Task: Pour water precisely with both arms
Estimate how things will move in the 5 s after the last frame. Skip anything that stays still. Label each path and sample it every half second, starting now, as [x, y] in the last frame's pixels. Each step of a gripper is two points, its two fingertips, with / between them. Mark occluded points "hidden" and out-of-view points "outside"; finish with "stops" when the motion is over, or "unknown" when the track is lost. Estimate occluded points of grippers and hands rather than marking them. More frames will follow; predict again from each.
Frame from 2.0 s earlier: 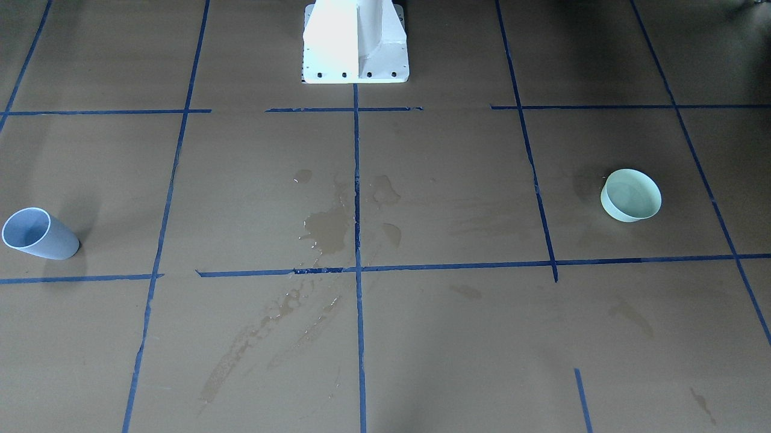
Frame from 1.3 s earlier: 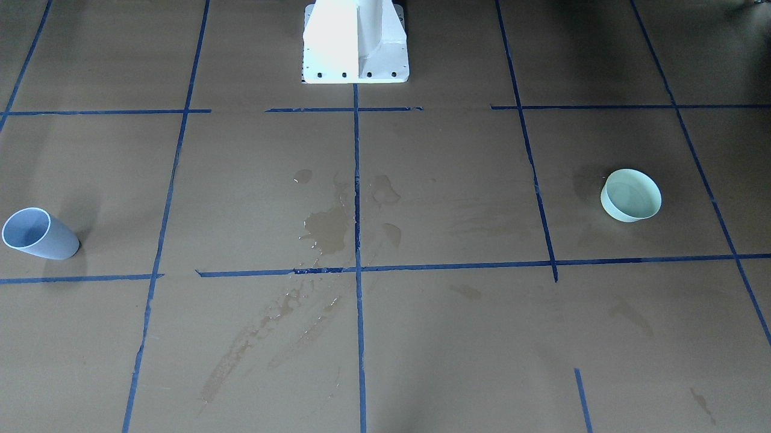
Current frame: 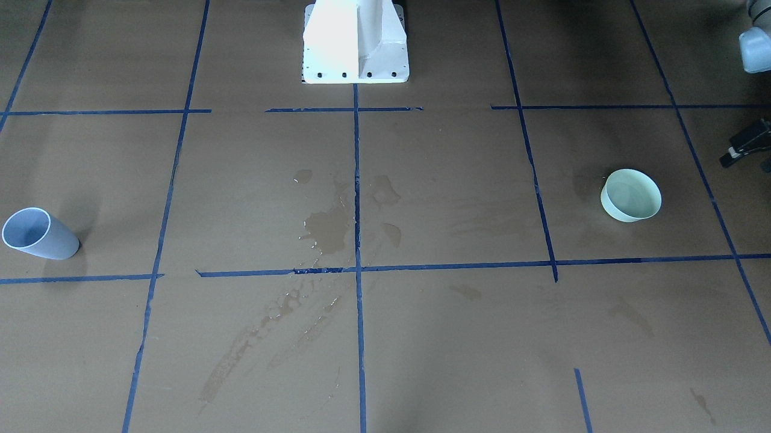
pale green bowl: [631, 196] [631, 196] [631, 196] [618, 199] [578, 207] [538, 215] [452, 204] [385, 196] [365, 198] [358, 198] [358, 198]
robot's left gripper: [761, 170]/[722, 165] [699, 188]/[663, 188] [676, 193]/[642, 194] [653, 196]/[637, 196] [631, 203]/[630, 203] [559, 216]/[558, 216] [473, 208]/[472, 209] [399, 194]/[398, 194] [381, 195]/[380, 195] [394, 189]/[367, 194] [422, 155]/[381, 158]

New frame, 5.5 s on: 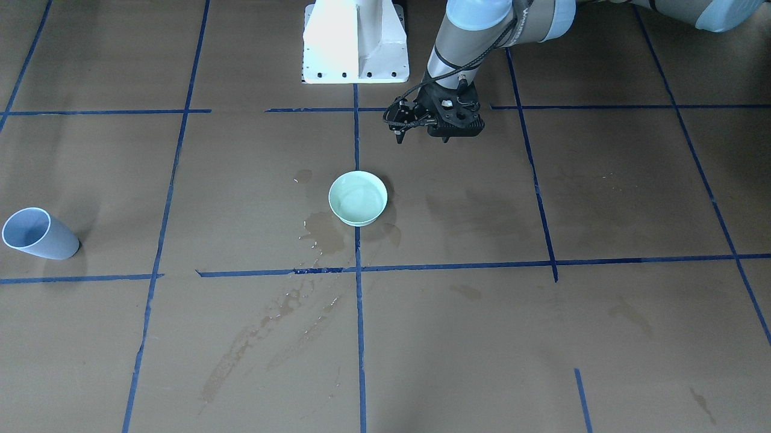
robot's right gripper: outside [22, 146]/outside [58, 150]/[9, 157] [54, 168]/[7, 176] [70, 184]/[23, 189] [81, 208]/[33, 210] [85, 221]/[38, 223] [88, 227]/[40, 229] [81, 229]/[33, 230] [73, 232]/[24, 232] [74, 239]/[25, 238]

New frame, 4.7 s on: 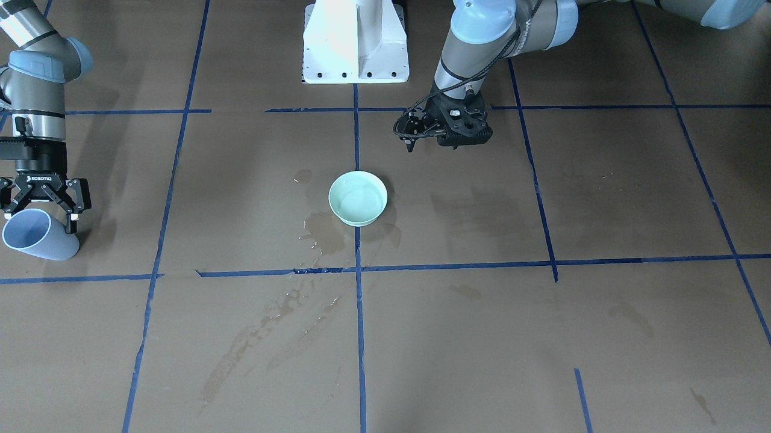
light blue cup: [41, 235] [41, 235] [41, 236] [40, 238] [60, 233] [90, 225] [160, 212] [230, 199] [282, 189] [288, 186] [295, 183]
robot's right gripper: [71, 233]/[22, 233] [74, 241]/[25, 241] [68, 244]/[19, 243] [65, 248]/[23, 247] [77, 241]/[32, 243] [120, 234]/[71, 239] [206, 232]/[162, 238] [271, 213]/[229, 218] [301, 198]/[263, 196] [306, 197]/[276, 191] [308, 195]/[284, 187]

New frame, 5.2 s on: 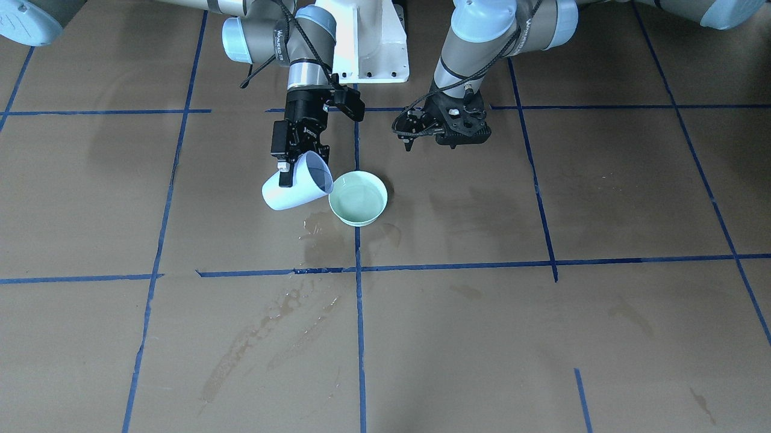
light blue cup: [298, 182] [298, 181] [299, 180] [299, 180] [299, 180] [299, 180] [299, 180] [299, 180] [309, 176] [314, 176] [298, 179]
robot's right gripper: [309, 194]/[286, 186] [307, 193]/[289, 184] [307, 192]/[291, 182] [307, 192]/[292, 182] [307, 192]/[292, 182] [307, 192]/[291, 182] [307, 192]/[291, 182] [308, 192]/[292, 181] [317, 188]/[296, 180] [336, 187]/[299, 187] [329, 187]/[288, 194]

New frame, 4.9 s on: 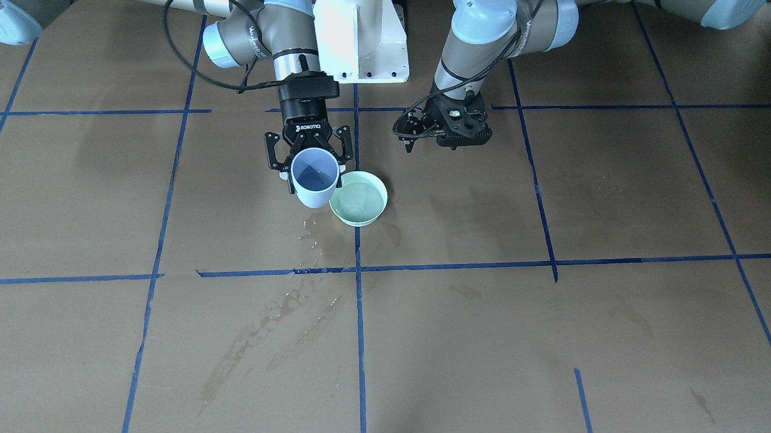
light blue cup: [314, 177] [258, 185] [163, 190] [88, 196] [57, 209] [26, 221] [29, 222] [32, 223] [34, 223] [40, 220] [46, 216]
robot's right gripper: [335, 186]/[294, 192] [281, 194]/[240, 200] [182, 203]/[138, 203] [109, 211]/[67, 210] [67, 229]/[26, 227] [49, 233]/[8, 230] [51, 233]/[10, 230] [53, 232]/[10, 229] [58, 230]/[11, 227] [77, 223]/[30, 222] [83, 207]/[38, 208]

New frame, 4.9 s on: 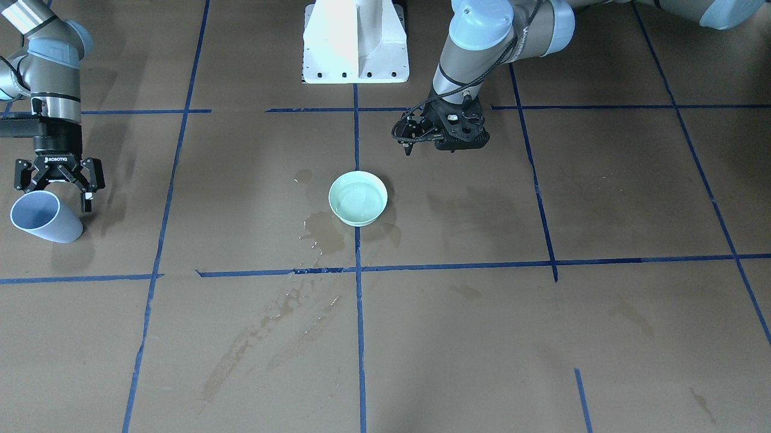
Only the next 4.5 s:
robot's right gripper: [85, 211]/[40, 213] [72, 197]/[27, 199] [53, 182]/[8, 186] [41, 171]/outside [19, 166]/outside outside outside outside outside outside

